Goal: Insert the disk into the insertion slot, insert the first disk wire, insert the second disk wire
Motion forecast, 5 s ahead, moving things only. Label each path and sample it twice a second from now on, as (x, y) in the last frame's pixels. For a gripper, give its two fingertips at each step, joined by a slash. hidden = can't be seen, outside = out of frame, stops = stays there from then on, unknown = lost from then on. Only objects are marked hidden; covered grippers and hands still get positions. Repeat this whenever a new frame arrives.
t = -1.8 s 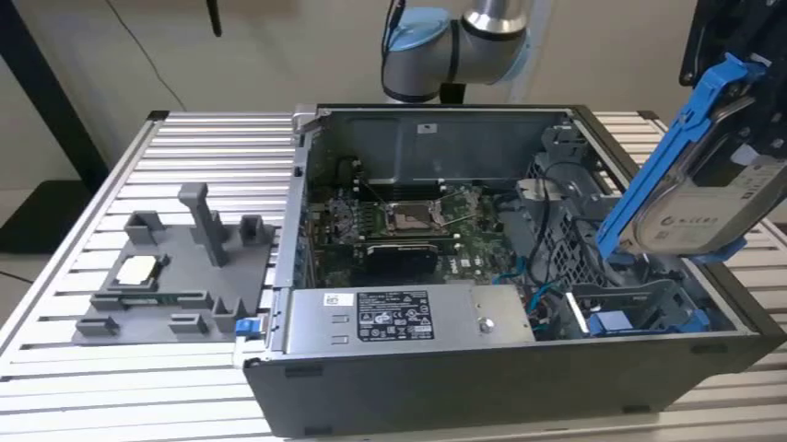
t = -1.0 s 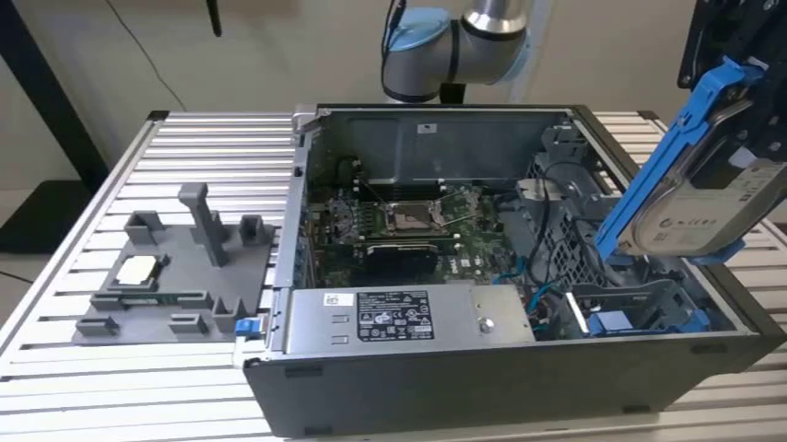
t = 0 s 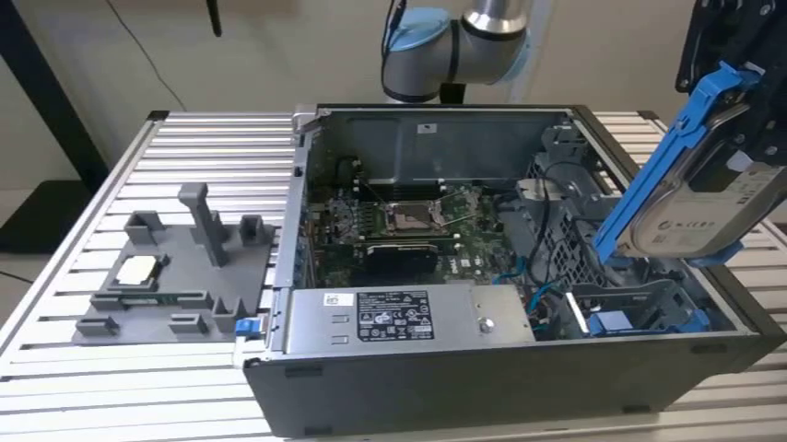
hard disk in blue caddy: (714, 178) (711, 183) (707, 190) (704, 200) (702, 208) (697, 213) (691, 219) (686, 225) (681, 231) (676, 237) (672, 243)
gripper: (681, 166)/(702, 187) (679, 171)/(699, 191) (675, 179)/(694, 199) (672, 187)/(691, 208) (672, 196)/(690, 217) (668, 203)/(686, 224) (661, 208)/(678, 228) (656, 216)/(672, 237) (650, 223)/(666, 244) (647, 229)/(662, 250) (645, 233)/(660, 254)

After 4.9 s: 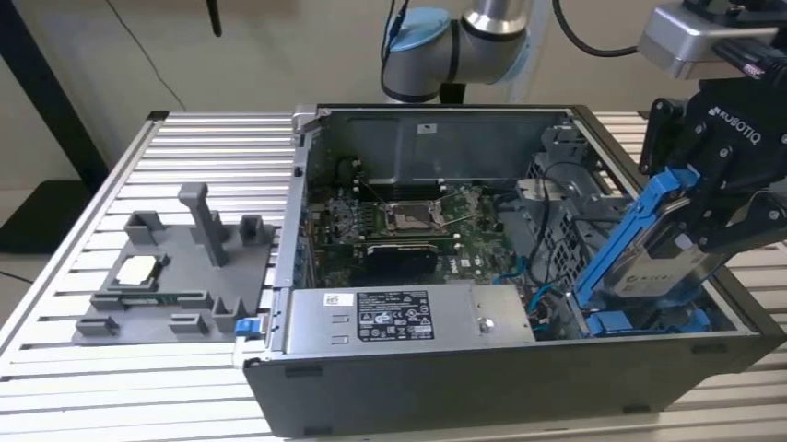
hard disk in blue caddy: (673, 242) (669, 247) (665, 252) (660, 257) (657, 260) (655, 262) (615, 313) (603, 330) stops
gripper: (645, 232)/(660, 253) (644, 235)/(659, 256) (641, 242)/(655, 263) (635, 248)/(649, 269) (631, 252)/(644, 273) (631, 252)/(644, 273) (629, 248)/(647, 276) (629, 247)/(646, 275) (629, 242)/(647, 269) (624, 232)/(641, 258) (623, 226)/(639, 252)

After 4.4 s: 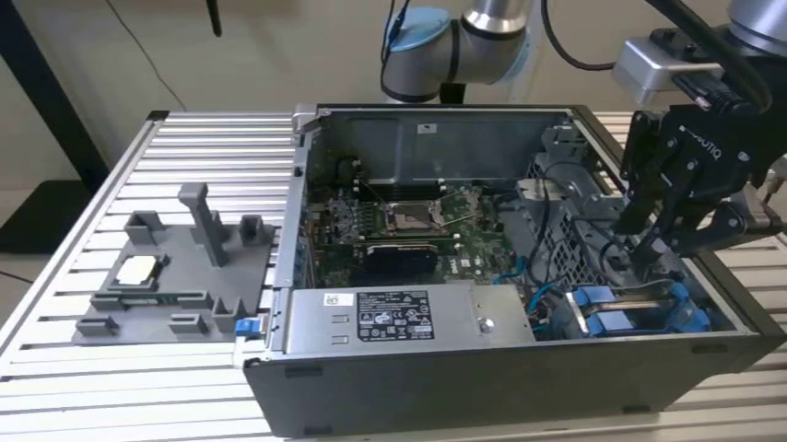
gripper: (625, 234)/(642, 261) (621, 227)/(638, 252) (628, 223)/(645, 248) (633, 222)/(651, 247) (630, 218)/(646, 244) (628, 211)/(644, 237) (627, 209)/(641, 235) (624, 207)/(638, 233) (628, 214)/(638, 232) (629, 214)/(638, 233) (631, 220)/(635, 228)

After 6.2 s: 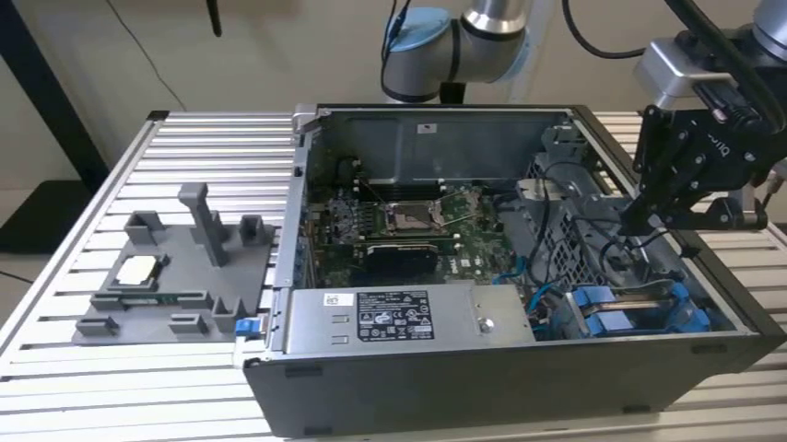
gripper: (631, 222)/(636, 230) (632, 225)/(636, 233) (633, 228)/(637, 237) (635, 233)/(639, 241) (638, 239)/(643, 247) (642, 247)/(647, 255) (647, 256)/(652, 264) (648, 259)/(654, 267) (648, 259)/(654, 267) (648, 261)/(653, 269) (645, 266)/(650, 274)

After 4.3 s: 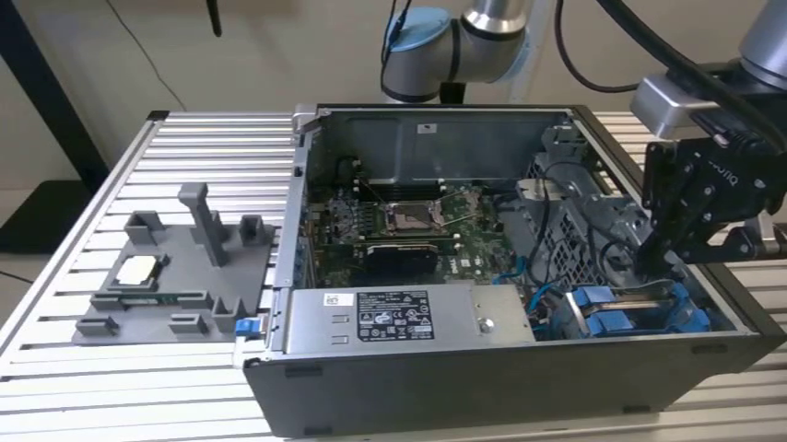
gripper: (648, 260)/(653, 268) (646, 264)/(652, 272) (646, 269)/(651, 277) (651, 272)/(656, 280) stops

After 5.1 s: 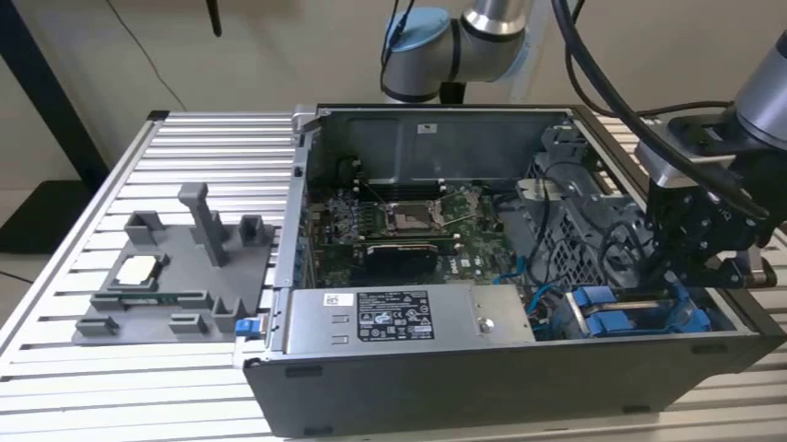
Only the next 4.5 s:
gripper: (650, 276)/(655, 284) (653, 273)/(658, 281) (653, 274)/(658, 282) (654, 277)/(659, 285) (653, 279)/(658, 287) (650, 283)/(655, 291) (646, 282)/(654, 295) (652, 274)/(661, 288) (661, 262)/(670, 277) (670, 251)/(680, 265)

